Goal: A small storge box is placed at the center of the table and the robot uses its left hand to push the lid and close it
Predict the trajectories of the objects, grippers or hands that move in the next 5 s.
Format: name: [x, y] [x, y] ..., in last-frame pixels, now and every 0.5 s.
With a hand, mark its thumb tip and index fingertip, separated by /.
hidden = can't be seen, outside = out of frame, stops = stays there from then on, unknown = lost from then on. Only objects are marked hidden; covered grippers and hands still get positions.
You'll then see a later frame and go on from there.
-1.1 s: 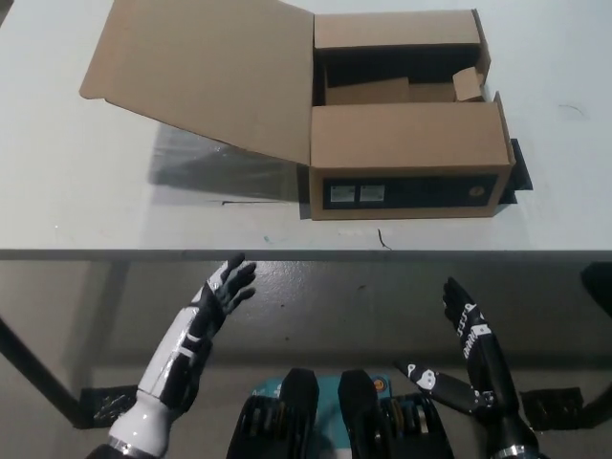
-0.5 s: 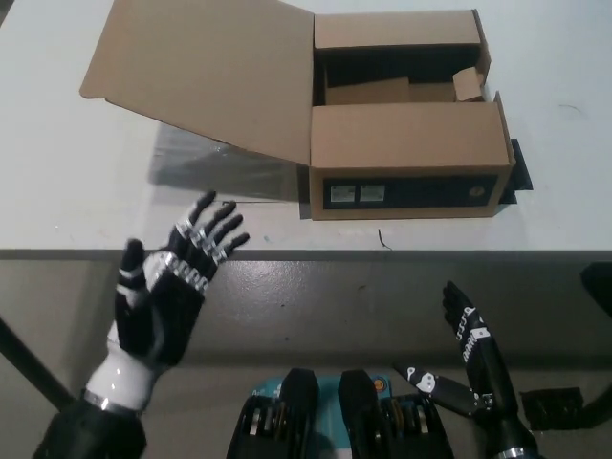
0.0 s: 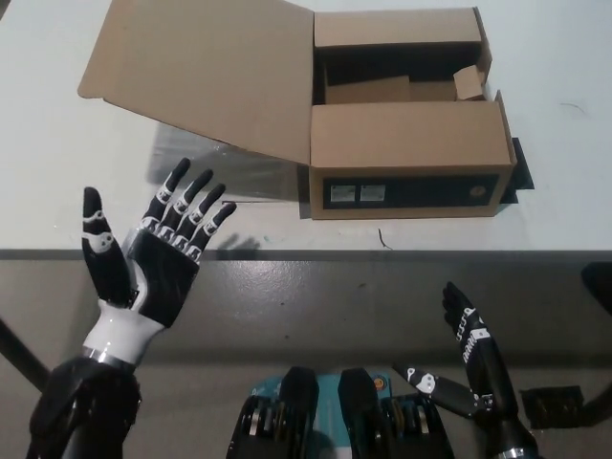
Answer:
brown cardboard box lid: [207, 71] [207, 71] [207, 71] [208, 81] [204, 71] [206, 74] [205, 74] [205, 74] [237, 52] [374, 57] [420, 86]
left robot hand: [91, 188]/[186, 160] [73, 164]/[177, 138] [90, 129]/[191, 108] [113, 163]/[210, 149] [124, 200]/[229, 188] [142, 220]/[243, 216] [130, 185]/[220, 185] [113, 120]/[190, 132] [129, 18]/[201, 44] [288, 26]/[361, 19] [405, 159]/[437, 115]
right robot hand: [394, 366]/[450, 283] [393, 362]/[449, 278] [394, 358]/[449, 273] [392, 352]/[450, 267] [392, 351]/[450, 267] [392, 351]/[450, 267] [393, 350]/[451, 267] [392, 351]/[450, 268] stops

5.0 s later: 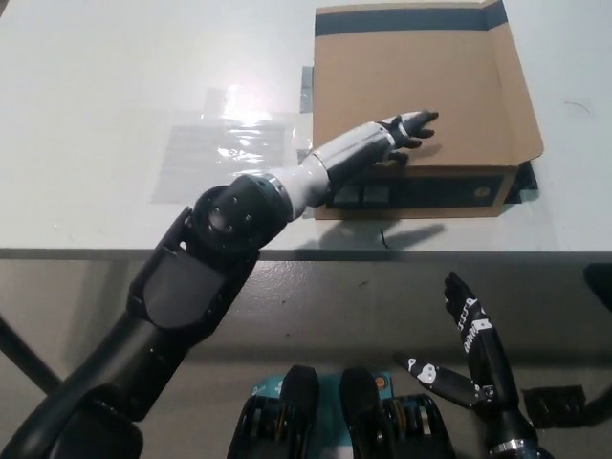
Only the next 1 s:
left robot hand: [405, 159]/[437, 115] [465, 185]/[463, 139] [461, 187]/[503, 43]

